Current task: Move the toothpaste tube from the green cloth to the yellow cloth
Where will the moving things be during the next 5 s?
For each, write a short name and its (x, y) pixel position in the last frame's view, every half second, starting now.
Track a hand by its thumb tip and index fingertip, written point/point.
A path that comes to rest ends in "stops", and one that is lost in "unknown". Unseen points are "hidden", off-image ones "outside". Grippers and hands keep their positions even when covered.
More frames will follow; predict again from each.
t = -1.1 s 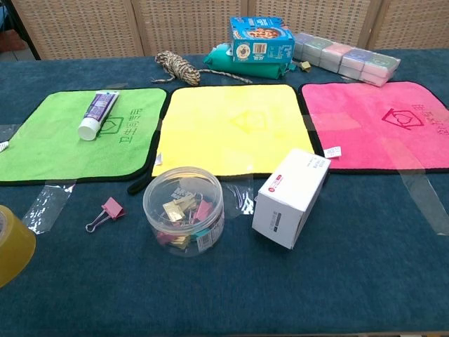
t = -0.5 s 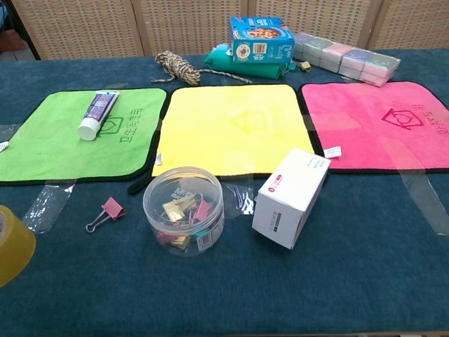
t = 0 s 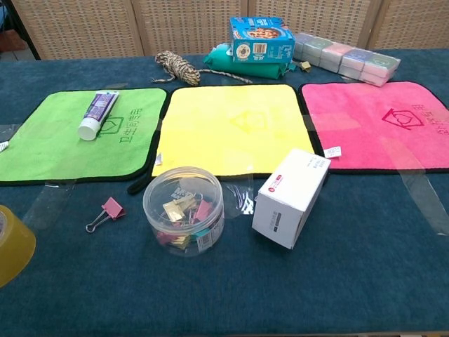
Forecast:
purple toothpaste tube with white cap: (98, 115) (98, 115) (98, 115) (108, 117) (129, 117) (148, 118) (163, 119) (178, 123) (194, 125) (209, 126) (210, 126)
black five-fingered robot hand: outside (42, 105)/(52, 63) (83, 114)/(88, 79) (106, 120)/(111, 83) (129, 124)/(133, 86) (151, 127)/(156, 88) (167, 131)/(172, 90) (182, 135)/(188, 92) (199, 137)/(205, 93) (217, 137)/(222, 91) (145, 115)/(162, 55)

